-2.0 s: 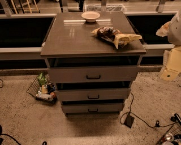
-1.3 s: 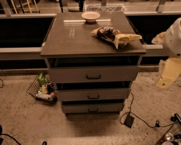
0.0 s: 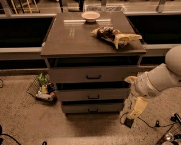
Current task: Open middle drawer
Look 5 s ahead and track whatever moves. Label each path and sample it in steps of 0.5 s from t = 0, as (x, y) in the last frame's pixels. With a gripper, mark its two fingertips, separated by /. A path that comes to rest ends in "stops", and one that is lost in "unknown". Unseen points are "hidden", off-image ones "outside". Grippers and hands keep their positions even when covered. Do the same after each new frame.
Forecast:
robot gripper: (125, 80)/(129, 117) (119, 86)/(123, 121) (112, 92)/(117, 123) (108, 94)/(113, 122) (105, 96)/(110, 122) (106, 93)/(111, 119) (107, 90)/(113, 115) (106, 88)/(111, 112) (104, 87)/(109, 110) (103, 86)/(107, 108) (103, 87)/(105, 104)

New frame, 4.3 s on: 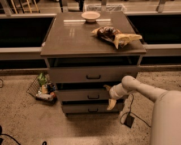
robot gripper: (104, 86)/(107, 109) (103, 87)/(106, 105) (103, 88)/(104, 101) (102, 88)/(103, 98) (102, 90)/(103, 98) (102, 91)/(102, 98) (102, 91)/(103, 100) (102, 88)/(105, 107) (101, 86)/(106, 109) (101, 86)/(105, 109) (100, 89)/(104, 107)

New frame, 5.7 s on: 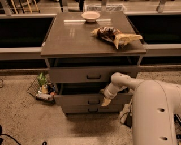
gray drawer with black handle: (93, 95) (93, 95) (94, 96) (94, 97) (94, 97) (94, 98) (94, 98) (94, 100) (94, 101) stops
robot gripper: (100, 92)/(102, 106) (100, 94)/(102, 105) (100, 96)/(102, 105) (100, 97)/(102, 105) (100, 97)/(102, 105) (99, 98)/(105, 115) (99, 97)/(109, 121) (100, 103)/(105, 120) (100, 106)/(104, 117) (100, 107)/(103, 115) (100, 107)/(103, 115)

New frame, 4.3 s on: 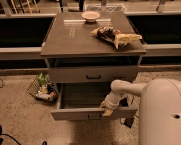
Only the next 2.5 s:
robot gripper: (100, 107)/(103, 115) (100, 107)/(103, 115) (100, 108)/(103, 115) (101, 108)/(105, 119) (101, 108)/(109, 128) (103, 106)/(112, 132)

